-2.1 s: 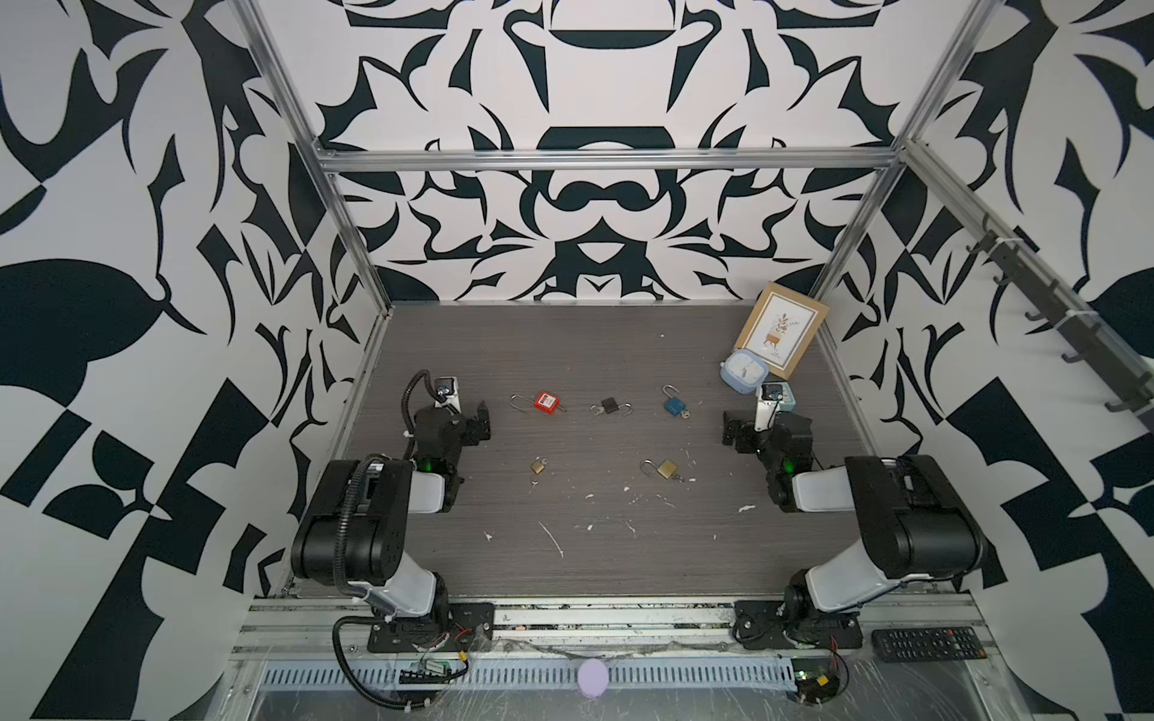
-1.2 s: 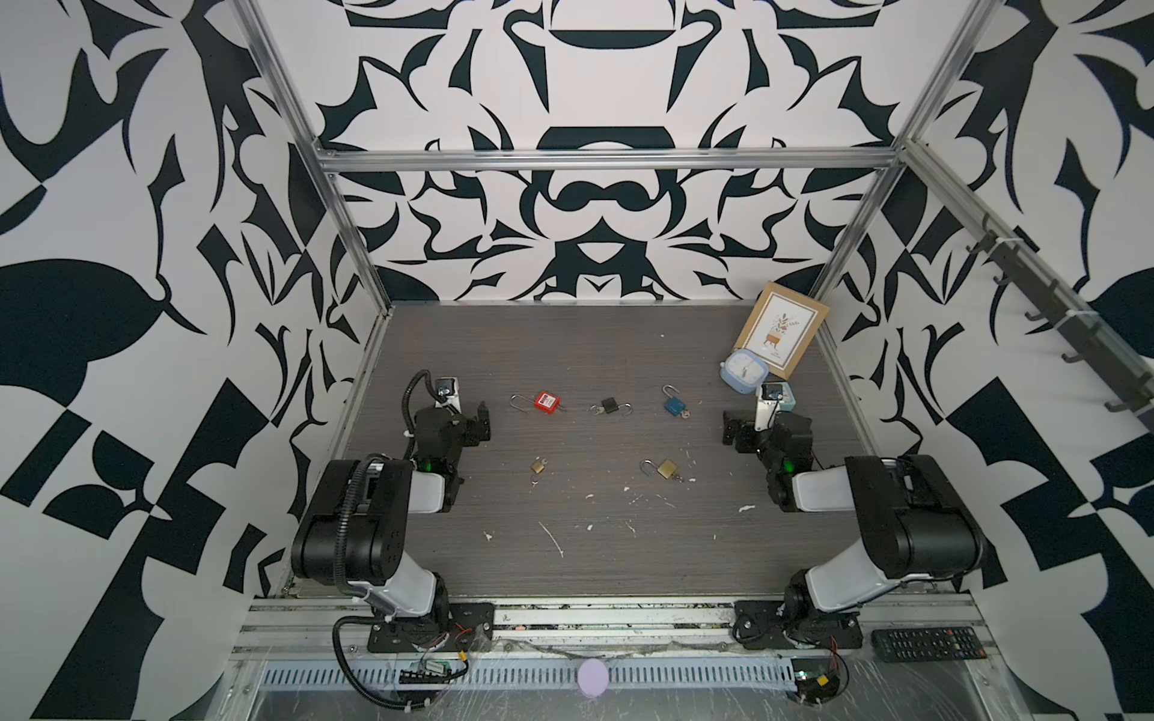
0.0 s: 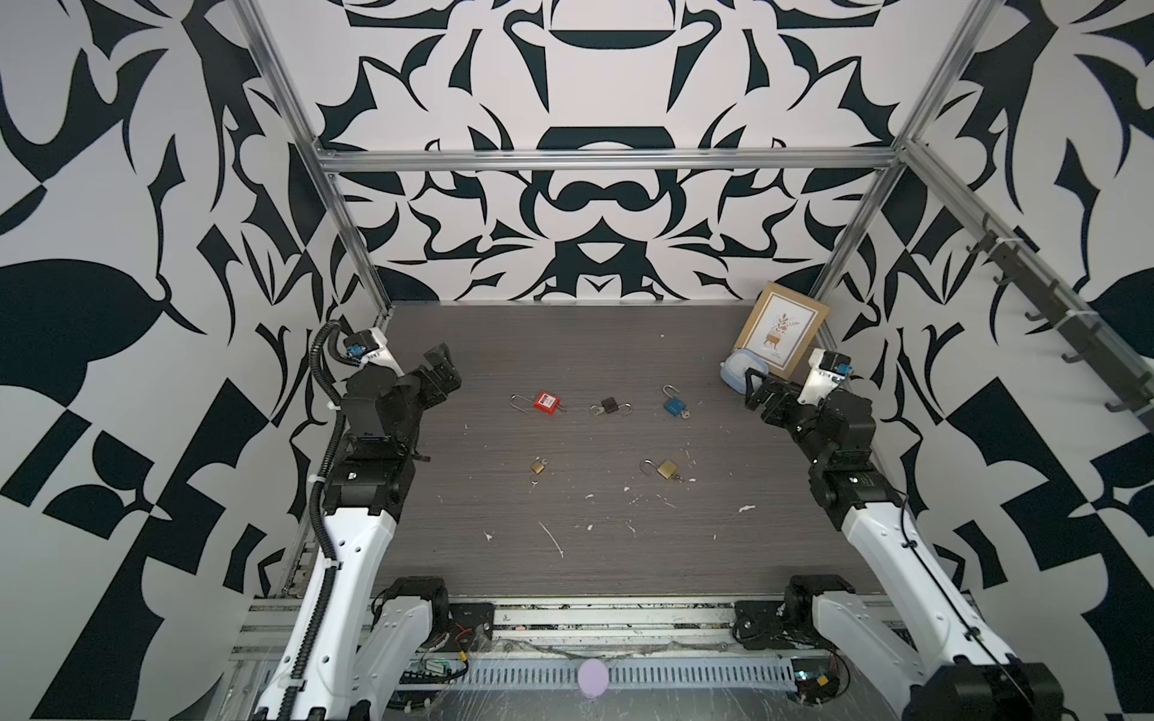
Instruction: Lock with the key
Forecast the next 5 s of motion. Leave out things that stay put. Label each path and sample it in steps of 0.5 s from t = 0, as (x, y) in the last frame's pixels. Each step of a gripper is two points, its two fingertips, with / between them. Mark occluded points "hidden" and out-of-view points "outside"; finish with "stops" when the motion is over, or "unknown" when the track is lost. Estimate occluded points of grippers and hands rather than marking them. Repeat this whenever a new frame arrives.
red padlock: (543, 402) (543, 402) (543, 402) (543, 402) (543, 402) (543, 402) hidden hidden hidden (566, 389) (578, 426)
robot's left gripper: (397, 369)/(443, 346) (427, 414)/(464, 379) (490, 434)/(529, 405) (514, 427)/(545, 401) (530, 422)/(554, 400) (539, 410)/(558, 391) (540, 412)/(558, 396) (544, 409)/(559, 398) (538, 406)/(555, 401) (551, 376)/(568, 383) (569, 426)/(575, 448)
robot's right gripper: (749, 371)/(789, 383) (695, 391)/(726, 396) (601, 469)/(628, 432) (582, 485)/(604, 441) (576, 483)/(599, 440) (574, 483)/(597, 441) (574, 484)/(597, 443) (579, 473)/(606, 432) (590, 455)/(625, 423) (638, 401)/(680, 391) (638, 449)/(665, 428)

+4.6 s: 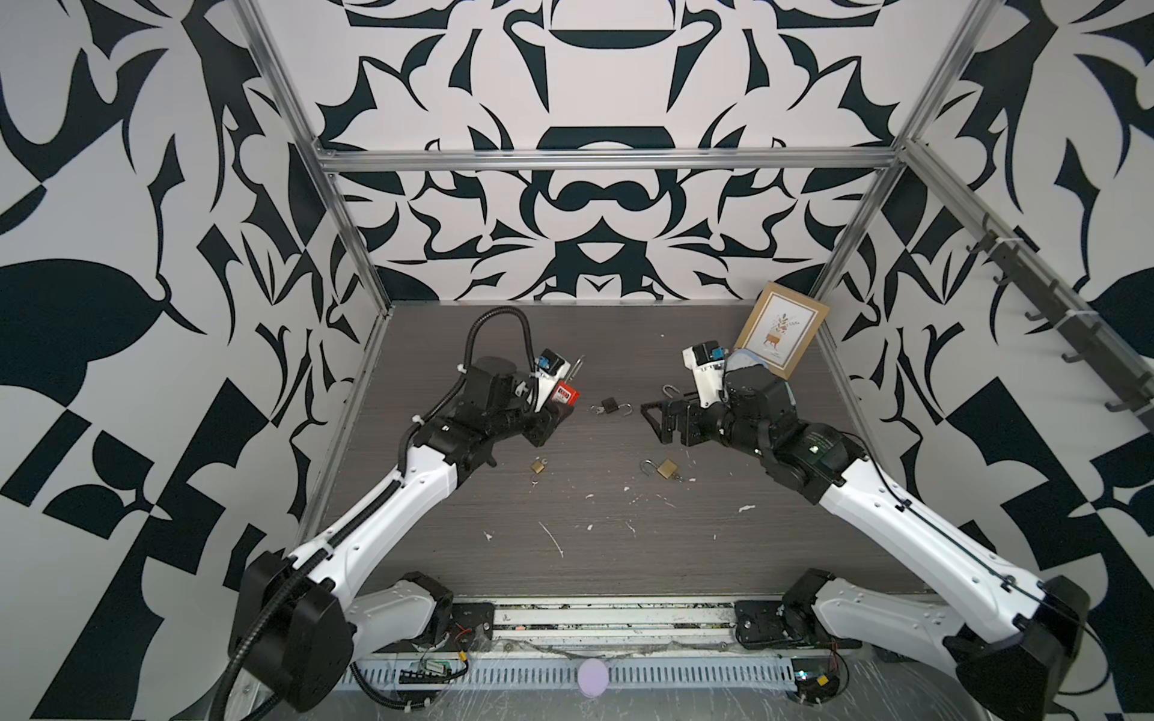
red padlock: (566, 389) (580, 435) (586, 455) (589, 462) (591, 461) (592, 455) (594, 449) (597, 445) (602, 438) (602, 416) (587, 370)
robot's left gripper: (556, 394)/(571, 406) (571, 431)/(576, 454) (575, 450)/(576, 474) (580, 451)/(581, 475) (582, 449)/(583, 473) (583, 442)/(586, 465) (583, 439)/(586, 461) (587, 437)/(592, 459) (596, 432)/(606, 452) (589, 419)/(603, 434) (579, 368)/(599, 373)
robot's right gripper: (642, 408)/(683, 398) (637, 454)/(662, 432) (618, 456)/(637, 434) (618, 454)/(629, 440) (621, 447)/(622, 446) (618, 443)/(618, 443) (613, 441)/(614, 441) (609, 438)/(610, 438) (614, 419)/(621, 417) (634, 400)/(657, 390) (648, 416)/(669, 399)

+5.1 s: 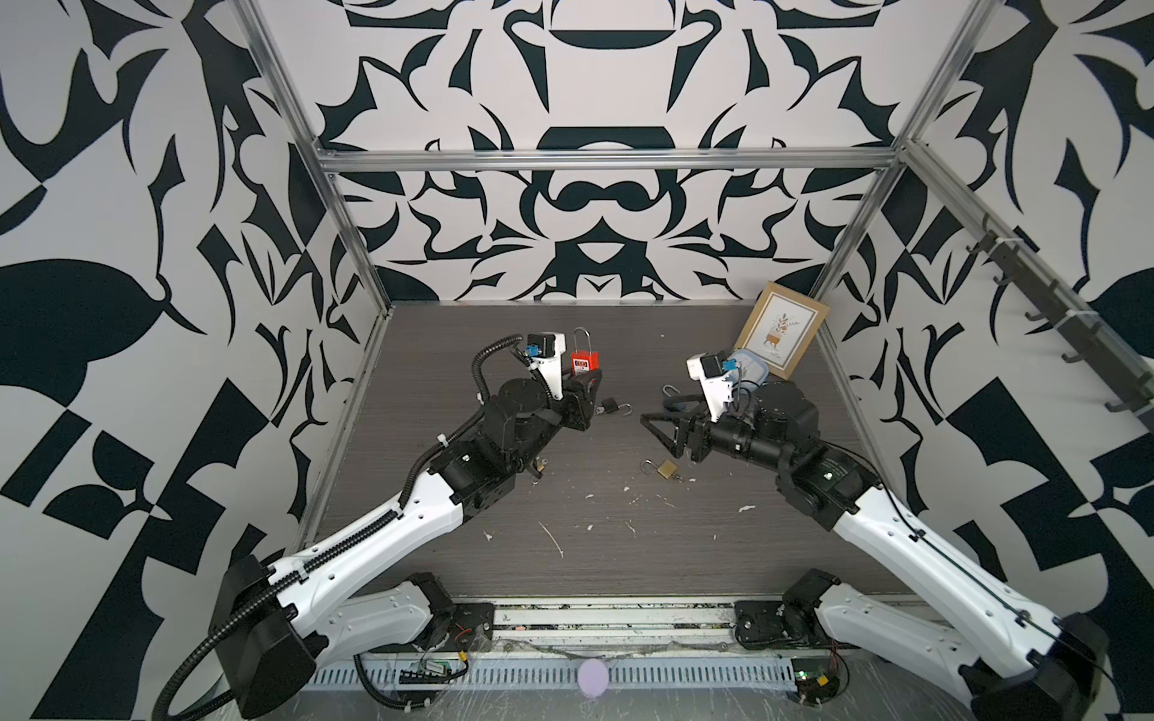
robot's left gripper: (579, 369)/(598, 372) (582, 367)/(600, 367) (586, 377)/(603, 374) (585, 378)/(602, 374) (587, 379)/(604, 376) (587, 379)/(604, 376) (584, 373)/(603, 368) (581, 381)/(600, 376) (578, 391)/(597, 383) (570, 394)/(587, 384) (566, 395)/(583, 383)
robot's right gripper: (642, 417)/(663, 402) (605, 427)/(622, 410) (596, 409)/(612, 393) (588, 405)/(603, 394) (588, 401)/(595, 396) (588, 398)/(589, 397) (588, 392)/(589, 392) (589, 400)/(590, 400) (589, 412)/(589, 411) stops

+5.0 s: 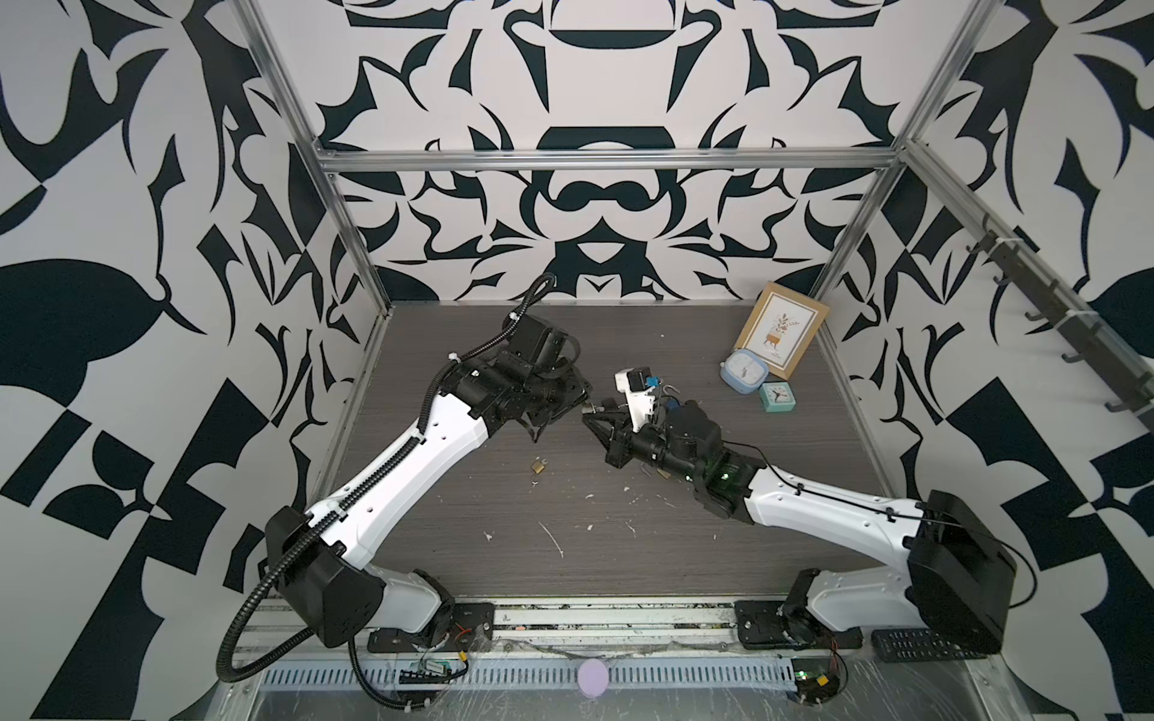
small key: (582, 407) (587, 437) (590, 455) (590, 456) (589, 456) (587, 456) (584, 455) (581, 452) (571, 444) (555, 435) (546, 437)
robot's left gripper: (566, 395)/(583, 383) (474, 348)/(486, 332) (479, 372)/(496, 361) (516, 428)/(535, 427) (519, 455)/(536, 455) (521, 456)/(539, 455) (520, 455)/(538, 455) (512, 453)/(542, 452) (478, 416)/(517, 409) (466, 425)/(506, 420) (469, 422)/(509, 418)
robot's right gripper: (584, 419)/(585, 419) (592, 473)/(593, 473) (597, 466)/(598, 465) (595, 467)/(596, 467) (596, 470)/(597, 470) (595, 470)/(595, 470) (591, 471)/(591, 470) (589, 469)/(590, 469) (575, 454)/(575, 454) (557, 445)/(558, 445) (550, 447)/(550, 447)

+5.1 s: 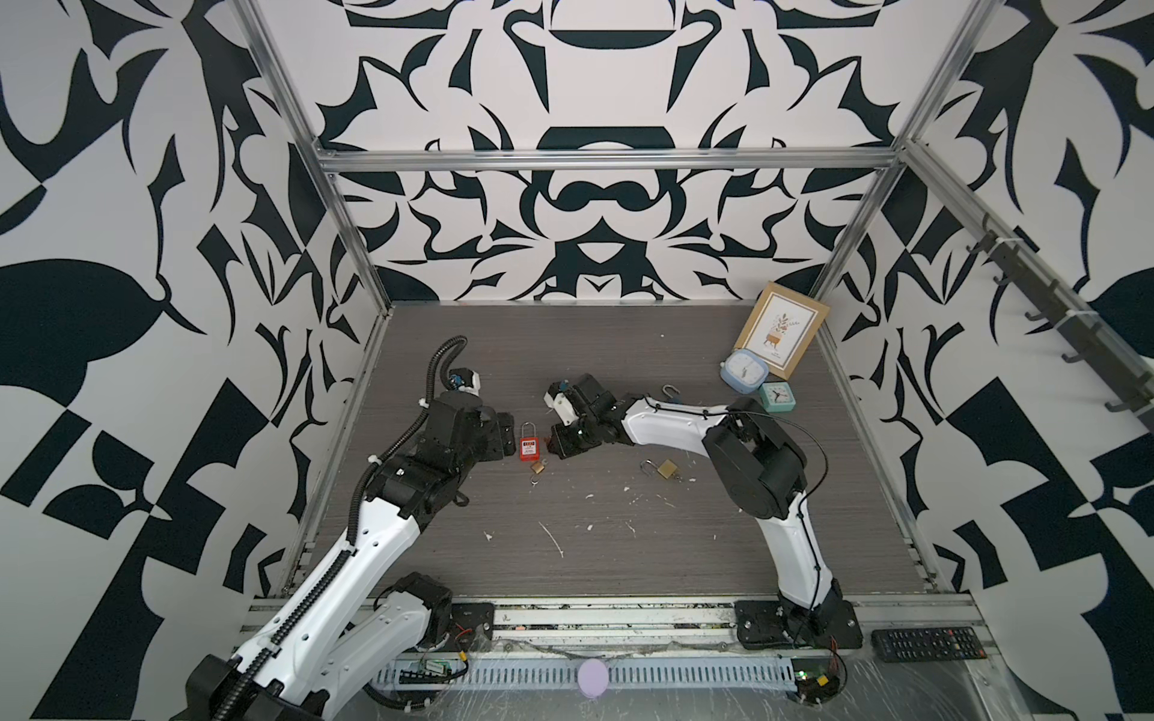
small brass padlock: (537, 467) (537, 467) (537, 467) (537, 467) hidden hidden hidden hidden hidden (570, 488) (571, 489)
robot's left gripper: (470, 423)/(510, 419) (471, 423)/(512, 419) (471, 424)/(511, 421) (486, 444)/(523, 443) (512, 476)/(543, 476) (522, 479)/(546, 478) (537, 471)/(550, 472) (565, 486)/(576, 489) (545, 452)/(585, 462) (454, 439)/(504, 425) (467, 472)/(511, 449)
robot's right gripper: (548, 449)/(552, 447) (545, 450)/(552, 448) (542, 449)/(551, 447) (571, 430)/(594, 421) (598, 466)/(624, 454) (596, 465)/(622, 454) (597, 465)/(622, 453) (600, 463)/(627, 449) (615, 447)/(643, 435) (600, 464)/(626, 450) (567, 472)/(590, 453)

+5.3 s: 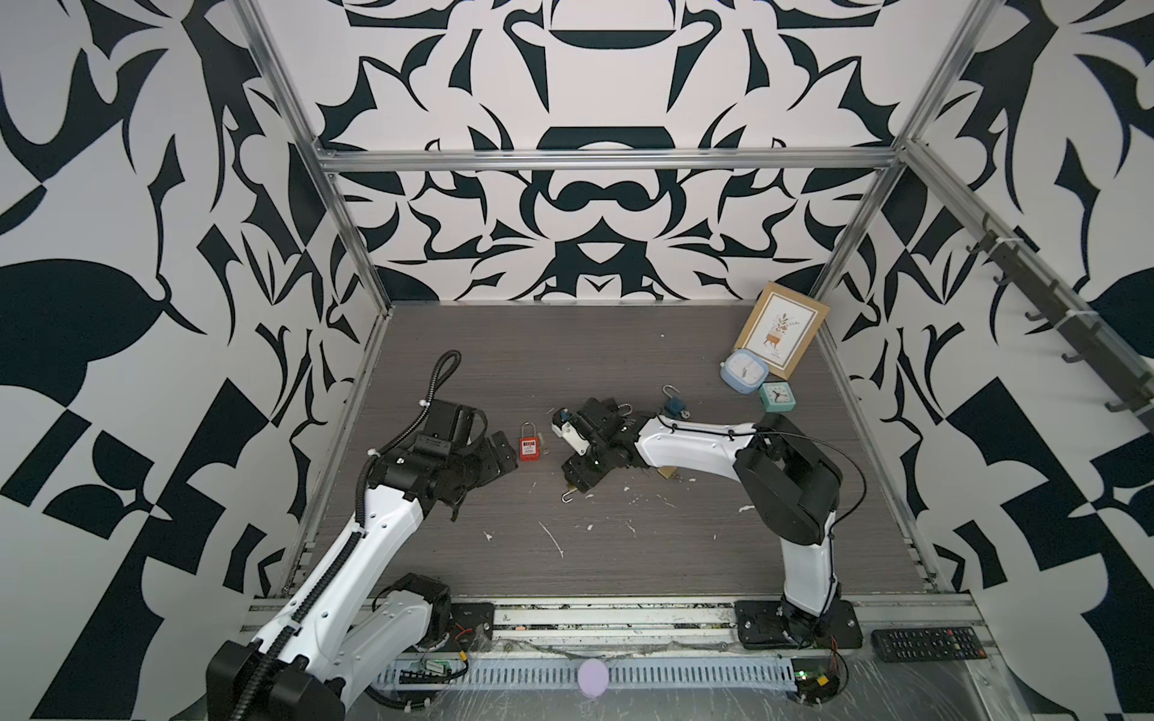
robot's left gripper: (470, 478)/(513, 455) (470, 479)/(513, 455) (468, 487)/(511, 461) (480, 498)/(519, 475) (527, 512)/(564, 502) (550, 510)/(575, 503) (561, 511)/(581, 507) (562, 509)/(578, 505) (565, 507)/(575, 505) (569, 487)/(579, 487) (598, 461)/(605, 469)
robot's right gripper: (569, 478)/(590, 458) (582, 490)/(604, 469) (578, 504)/(600, 483) (589, 499)/(614, 477) (621, 498)/(648, 477) (625, 503)/(652, 482) (625, 502)/(652, 482) (626, 503)/(653, 482) (626, 503)/(653, 482) (644, 467)/(677, 453) (661, 421)/(691, 420)

